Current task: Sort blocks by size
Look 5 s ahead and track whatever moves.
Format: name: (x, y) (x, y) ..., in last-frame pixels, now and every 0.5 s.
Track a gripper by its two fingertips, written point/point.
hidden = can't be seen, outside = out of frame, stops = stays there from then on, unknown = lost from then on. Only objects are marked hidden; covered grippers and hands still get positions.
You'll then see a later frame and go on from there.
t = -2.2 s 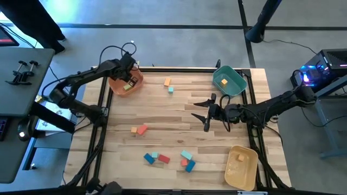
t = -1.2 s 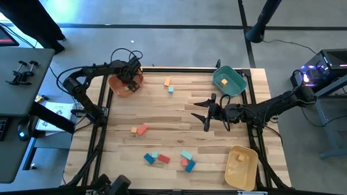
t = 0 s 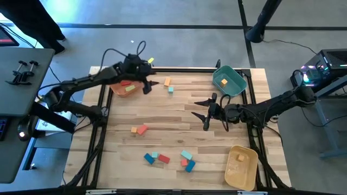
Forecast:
small teal cube: (171, 90) (171, 90) (171, 90) (171, 91) (173, 94) (176, 106) (178, 119) (182, 123) (182, 124) (209, 144) hidden
robot's left gripper: (157, 74)/(159, 83) (172, 85)/(173, 93) (170, 87)/(171, 95) (170, 88)/(170, 95) (172, 94)/(172, 96) (175, 103)/(175, 105) (180, 117)/(179, 119) (182, 122)/(181, 125) (182, 121)/(181, 125) (184, 115)/(183, 122) (185, 120)/(184, 128)
robot's right gripper: (191, 112)/(194, 104) (191, 112)/(194, 103) (191, 112)/(194, 103) (191, 112)/(194, 104) (191, 112)/(194, 104) (192, 127)/(191, 118) (185, 124)/(183, 115) (181, 124)/(179, 116) (182, 126)/(181, 121) (208, 147)/(208, 142) (233, 168)/(235, 164)

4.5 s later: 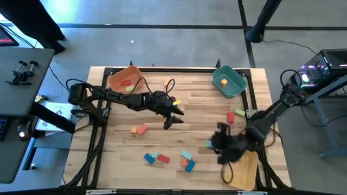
small teal cube: (209, 144) hidden hidden hidden hidden hidden hidden (234, 157) stops
long blue block: (190, 166) (190, 166) (190, 166) (190, 166) (190, 166) (190, 166) (190, 166) (190, 166) (190, 166) (190, 166) (194, 157)
robot's left gripper: (184, 115)/(183, 122) (185, 120)/(184, 128) (186, 119)/(186, 127) (186, 118)/(186, 126) (186, 118)/(186, 126) (187, 118)/(187, 126) (190, 116)/(190, 125) (189, 122)/(189, 130) (187, 130)/(187, 138) (182, 138)/(184, 146) (178, 140)/(180, 148)
robot's right gripper: (208, 147)/(208, 142) (233, 168)/(235, 164) (235, 161)/(236, 156) (233, 160)/(234, 153) (233, 159)/(236, 153) (212, 141)/(214, 135) (206, 121)/(209, 116) (199, 132)/(199, 127) (202, 155)/(196, 147) (196, 169)/(189, 161) (192, 166)/(189, 162)

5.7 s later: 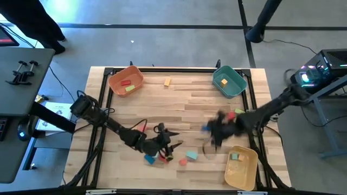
long orange block: (224, 83) hidden hidden (230, 86) (235, 85) (237, 85) (237, 86) (237, 86) (235, 86) (231, 88) (227, 89)
robot's left gripper: (180, 133)/(182, 141) (184, 111)/(187, 119) (184, 120)/(187, 128) (178, 126)/(182, 134) (175, 134)/(179, 142) (172, 134)/(176, 142) (176, 123)/(179, 129) (179, 131)/(181, 137) (176, 137)/(179, 144) stops
robot's right gripper: (208, 130)/(210, 126) (226, 87)/(229, 84) (228, 83)/(232, 80) (228, 80)/(232, 78) (228, 83)/(232, 81) (225, 79)/(231, 76) (234, 87)/(240, 84) (233, 85)/(238, 83) (238, 82)/(239, 81) (232, 83)/(232, 83) (222, 83)/(222, 83)

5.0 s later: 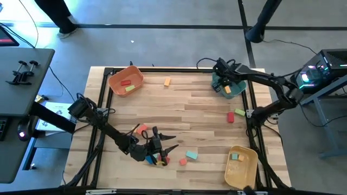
small orange cube: (134, 130) hidden hidden (134, 130) hidden hidden hidden hidden hidden (160, 122) (175, 101)
robot's left gripper: (176, 138)/(178, 145) (169, 136)/(172, 143) (145, 105)/(148, 108) (137, 100)/(141, 102) (132, 122)/(136, 127) (127, 130)/(128, 137) (131, 129)/(131, 139) (138, 129)/(138, 138) (131, 130)/(131, 134) (161, 121)/(160, 124) (178, 104)/(177, 107)
robot's right gripper: (222, 83)/(222, 83) (191, 102)/(191, 101) (188, 118)/(188, 117) (184, 106)/(184, 105) (182, 111)/(183, 106) (182, 111)/(182, 106) (182, 111)/(183, 107) (182, 112)/(183, 107) (184, 115)/(184, 111) (179, 120)/(178, 115) (177, 114)/(177, 105)

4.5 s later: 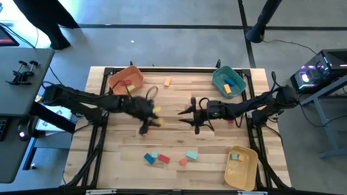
small orange cube: (160, 122) (175, 101) (176, 103) (177, 105) (185, 113) (197, 124) hidden hidden hidden hidden hidden
robot's left gripper: (161, 121)/(160, 124) (178, 104)/(177, 107) (181, 104)/(179, 107) (181, 105)/(180, 108) (183, 102)/(179, 109) (182, 103)/(179, 110) (183, 106)/(179, 115) stops
robot's right gripper: (179, 120)/(178, 115) (177, 114)/(177, 105) (180, 108)/(180, 100) (177, 107)/(178, 101) (180, 112)/(180, 107) (213, 147)/(214, 143) (235, 172)/(239, 169) (241, 169)/(245, 165) (248, 164)/(252, 160) (248, 164)/(255, 159) (227, 134)/(234, 128)

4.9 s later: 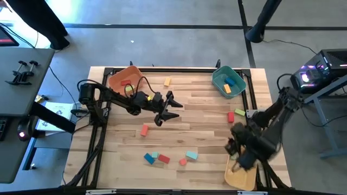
long red block: (231, 117) hidden hidden hidden hidden hidden (220, 82) stops
robot's left gripper: (183, 107)/(180, 115) (180, 97)/(180, 105) (175, 99)/(176, 106) (176, 101)/(177, 108) (176, 100)/(177, 107) (177, 101)/(178, 109) stops
robot's right gripper: (229, 137)/(236, 131) (230, 121)/(237, 119) (227, 118)/(235, 116) (223, 117)/(227, 116) (219, 84)/(223, 82) (221, 79)/(224, 78) (219, 80)/(225, 78) (224, 98)/(229, 93) (236, 114)/(238, 113) (239, 113)/(239, 113) (218, 110)/(218, 110)

